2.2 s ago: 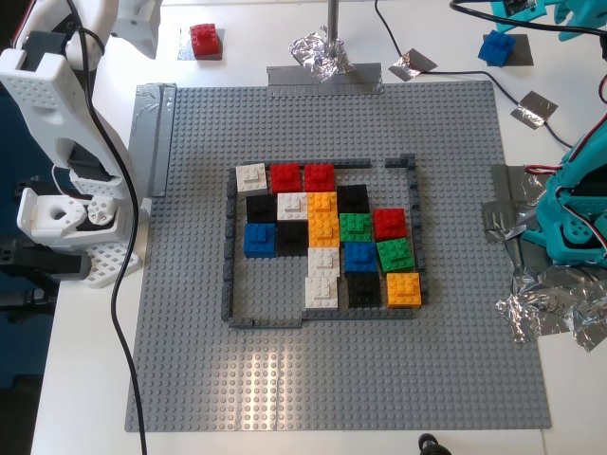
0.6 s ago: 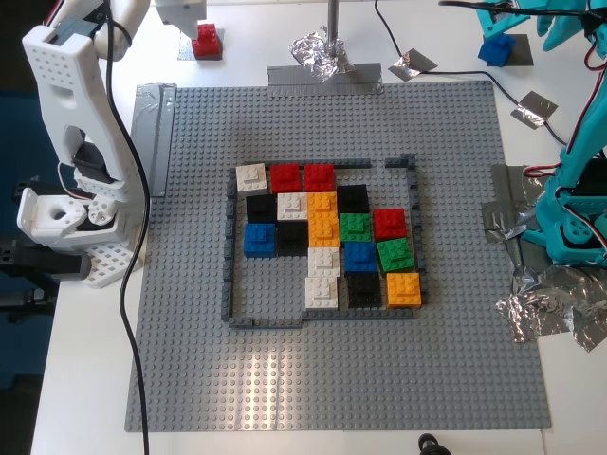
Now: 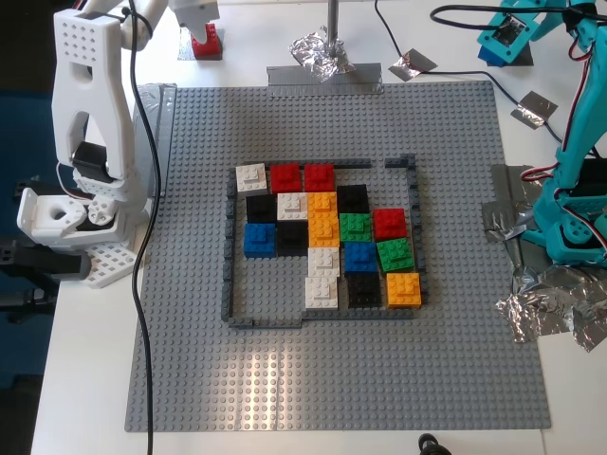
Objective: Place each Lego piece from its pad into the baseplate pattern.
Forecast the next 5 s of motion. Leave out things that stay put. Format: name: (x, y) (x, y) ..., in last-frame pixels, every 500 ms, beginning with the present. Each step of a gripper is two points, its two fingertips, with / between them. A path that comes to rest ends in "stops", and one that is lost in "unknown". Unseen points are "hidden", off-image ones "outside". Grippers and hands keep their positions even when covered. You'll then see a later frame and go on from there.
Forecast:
red Lego brick: (205, 41) (205, 41) (204, 41) (204, 41) (202, 29) (215, 30) (229, 83) (243, 164) (260, 239) (283, 270) (289, 264)
left gripper: (202, 42)/(201, 18) (205, 37)/(204, 19) (205, 38)/(204, 23) (206, 39)/(204, 26) (205, 27)/(202, 17) (216, 31)/(215, 20) (223, 85)/(232, 71) (235, 162)/(248, 154) (251, 234)/(266, 232) (275, 264)/(290, 264) (281, 260)/(295, 260)
right gripper: (521, 47)/(507, 29) (504, 48)/(489, 36) stops

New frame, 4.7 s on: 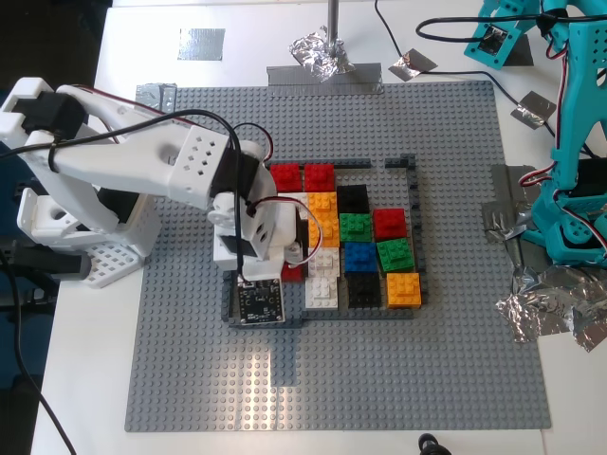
left gripper: (280, 260)/(294, 260) (282, 260)/(296, 260) (285, 261)/(300, 261) (286, 248)/(304, 247) (288, 235)/(308, 233) (256, 175)/(271, 169) (215, 103)/(223, 93) (174, 31)/(176, 16) (148, 13)/(147, 1) (152, 20)/(150, 3) (153, 23)/(151, 5)
right gripper: (502, 49)/(488, 41) (504, 48)/(490, 40) (505, 49)/(492, 42) (502, 50)/(490, 43) (500, 50)/(488, 43) (483, 62)/(471, 56) (463, 78)/(450, 71) (442, 93)/(429, 87) (423, 119)/(409, 116) (412, 134)/(398, 131) (388, 148)/(374, 147)

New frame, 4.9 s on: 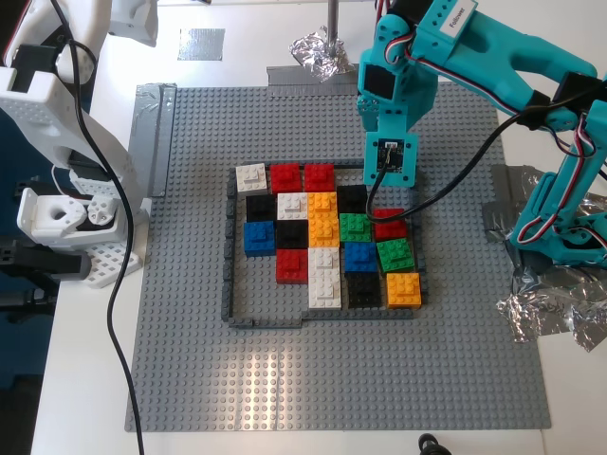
right gripper: (391, 145)/(377, 144) (378, 158)/(363, 157) (366, 169)/(352, 169) (363, 174)/(349, 175) (359, 174)/(345, 175) (360, 172)/(345, 174) (360, 172)/(340, 172) (400, 138)/(381, 137) (467, 81)/(454, 78) (518, 50)/(506, 37) (551, 44)/(540, 22)

